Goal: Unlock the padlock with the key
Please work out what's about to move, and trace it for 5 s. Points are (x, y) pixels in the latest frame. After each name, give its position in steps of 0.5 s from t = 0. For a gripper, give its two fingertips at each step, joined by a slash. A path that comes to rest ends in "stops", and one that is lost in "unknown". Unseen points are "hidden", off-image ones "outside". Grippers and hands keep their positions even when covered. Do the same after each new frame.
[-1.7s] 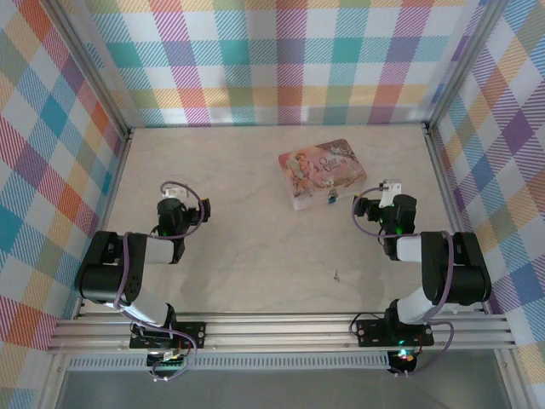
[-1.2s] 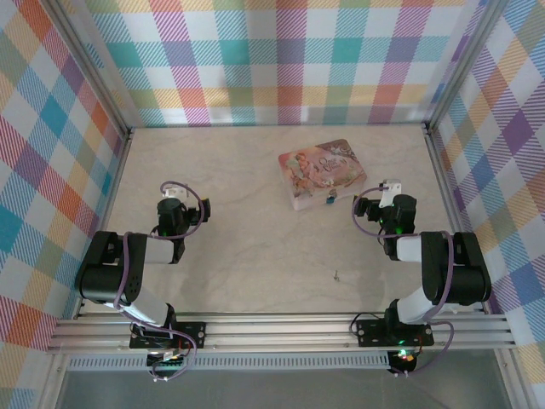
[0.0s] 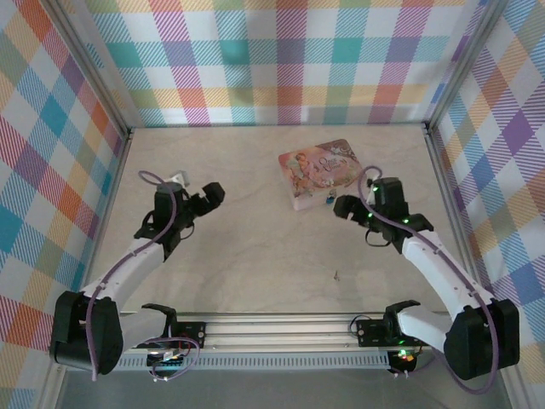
small silver key: (336, 276) hidden hidden hidden hidden hidden hidden hidden hidden (285, 219) (278, 217)
robot's left gripper: (196, 200)/(219, 188) (234, 217)/(256, 208) (233, 217)/(255, 207) (233, 217)/(255, 208) (233, 217)/(255, 208) (233, 217)/(255, 208) (234, 217)/(256, 207) (243, 214)/(261, 202) (264, 220)/(272, 198) (284, 223)/(285, 198) (285, 218)/(284, 202)
robot's right gripper: (340, 205)/(364, 213) (328, 266)/(349, 270) (328, 281)/(342, 282) (331, 278)/(340, 279) (333, 278)/(339, 278) (334, 277)/(336, 277) (333, 276)/(333, 276) (322, 260)/(322, 260) (306, 235)/(306, 235) (284, 210)/(284, 210) (279, 212)/(280, 212)

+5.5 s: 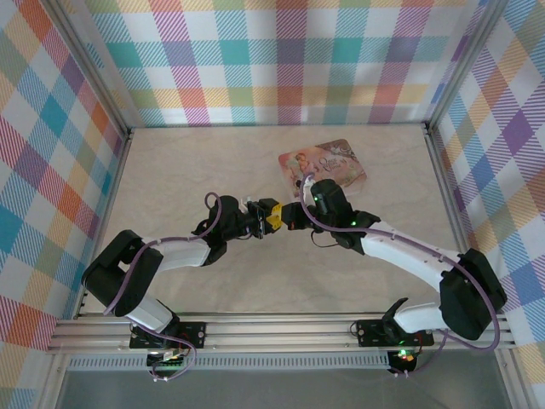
small silver key: hidden hidden hidden hidden (281, 210) (276, 194) (276, 194) (276, 194) (276, 194) (276, 194) hidden
robot's left gripper: (284, 216)/(284, 206) (284, 213)/(284, 210) (284, 212)/(284, 211) (284, 213)/(284, 211) (284, 206)/(284, 206) (276, 181)/(276, 181) (278, 183)/(278, 183) (278, 184)/(278, 184) (278, 184)/(278, 184) (275, 187)/(280, 185) (274, 182)/(291, 178)
robot's right gripper: (280, 212)/(280, 212) (282, 212)/(282, 212) (284, 214)/(284, 214) (286, 214)/(286, 214) (287, 213)/(293, 213) (289, 205)/(295, 203) (279, 203)/(283, 202) (275, 201)/(277, 200) (275, 200)/(275, 200) (278, 202)/(279, 202) (317, 215)/(318, 215)

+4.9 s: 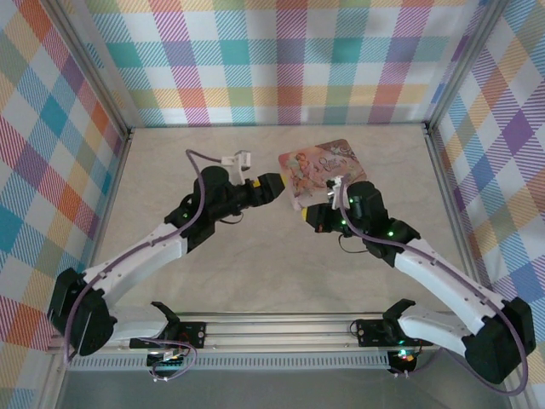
pink illustrated tin box: (322, 173) (322, 173) (322, 173) (320, 175) (305, 190) (292, 195) (286, 191) stops
small blue padlock: hidden (330, 199) (329, 199) (328, 201) (306, 219) (285, 222) (273, 216) (275, 217) (272, 216) hidden hidden
robot's left gripper: (270, 184)/(285, 180) (291, 179)/(312, 179) (314, 183)/(334, 187) (310, 187)/(330, 192) (283, 204)/(305, 210) (258, 199)/(281, 202) (254, 191)/(278, 193) (241, 198)/(267, 199) (245, 218)/(268, 218) (253, 219)/(274, 218) (257, 220)/(275, 222)
robot's right gripper: (304, 212)/(305, 212) (349, 227)/(350, 227) (359, 229)/(359, 229) (360, 229)/(361, 229) (356, 230)/(357, 230) (343, 228)/(343, 228) (329, 226)/(330, 226) (308, 214)/(309, 214) (295, 195)/(295, 196) (294, 200)/(294, 200) (294, 203)/(294, 203)

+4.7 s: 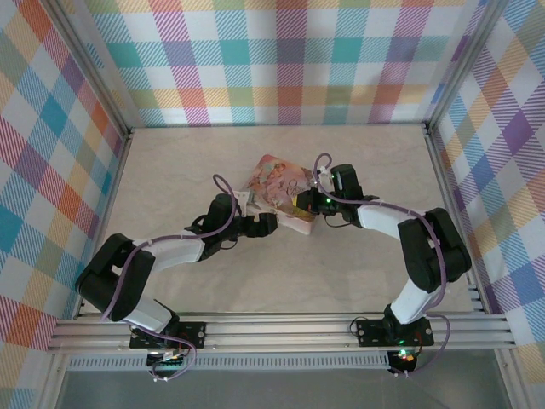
robot's left gripper: (255, 218)/(275, 219) (258, 222)/(276, 225) (265, 219)/(280, 223) (268, 218)/(280, 222) (271, 219)/(279, 222) (273, 220)/(281, 222) (275, 220)/(282, 222) (278, 222)/(283, 223) (280, 225)/(284, 225) stops
robot's right gripper: (294, 203)/(294, 203) (294, 203)/(294, 203) (294, 203)/(294, 203) (294, 203)/(294, 203) (294, 203)/(294, 203) (294, 203)/(294, 203) (294, 204)/(295, 204) (298, 204)/(298, 204) (308, 215)/(308, 215) (305, 235)/(306, 235) (299, 237)/(299, 237)

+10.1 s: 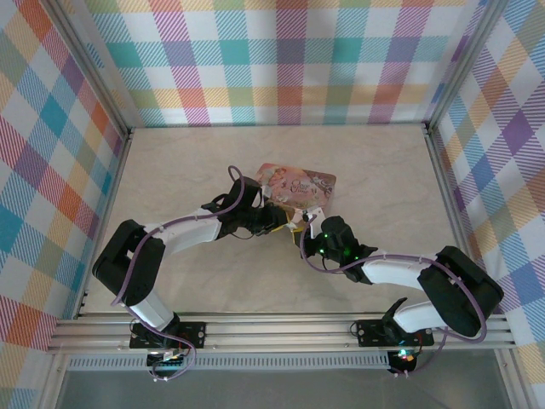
robot's left gripper: (284, 224)/(288, 222) (285, 225)/(289, 223) (284, 224)/(288, 222) (283, 221)/(287, 219) (284, 220)/(287, 218) (286, 228)/(289, 226) (279, 230)/(291, 223) (264, 237)/(275, 227) (264, 233)/(272, 223) (268, 234)/(274, 225) (275, 233)/(280, 226)
robot's right gripper: (294, 231)/(295, 231) (295, 230)/(295, 230) (293, 229)/(293, 229) (289, 223)/(290, 223) (290, 223)/(290, 223) (292, 231)/(292, 231) (293, 234)/(293, 234) (290, 235)/(291, 235) (287, 239)/(287, 239) (285, 239)/(285, 239) (282, 238)/(283, 238)

